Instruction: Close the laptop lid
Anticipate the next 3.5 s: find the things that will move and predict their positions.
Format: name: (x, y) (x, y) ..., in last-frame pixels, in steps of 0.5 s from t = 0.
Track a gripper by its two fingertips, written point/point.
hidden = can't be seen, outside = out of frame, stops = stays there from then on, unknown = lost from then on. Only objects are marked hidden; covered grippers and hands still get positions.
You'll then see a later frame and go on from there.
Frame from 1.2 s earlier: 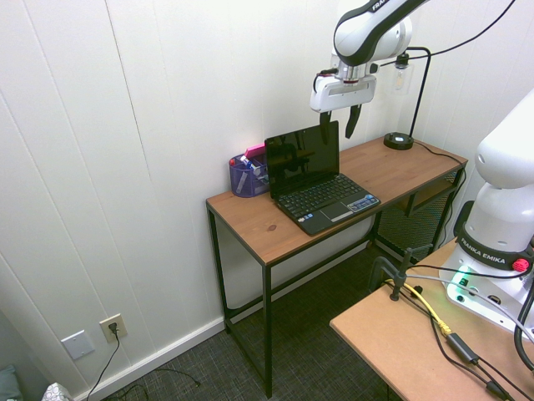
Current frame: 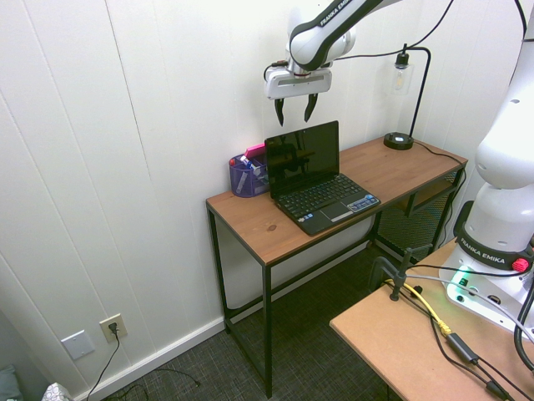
black laptop: (315, 179) (315, 179) (315, 179) (315, 179) (317, 180) (321, 186) (325, 196) (327, 202)
robot gripper: (282, 126)/(306, 122) (285, 128)/(301, 125) (288, 130)/(296, 129) (293, 136)/(298, 135) (302, 144)/(306, 143) (317, 152)/(320, 152) (331, 175)/(334, 174) (339, 191)/(342, 190)

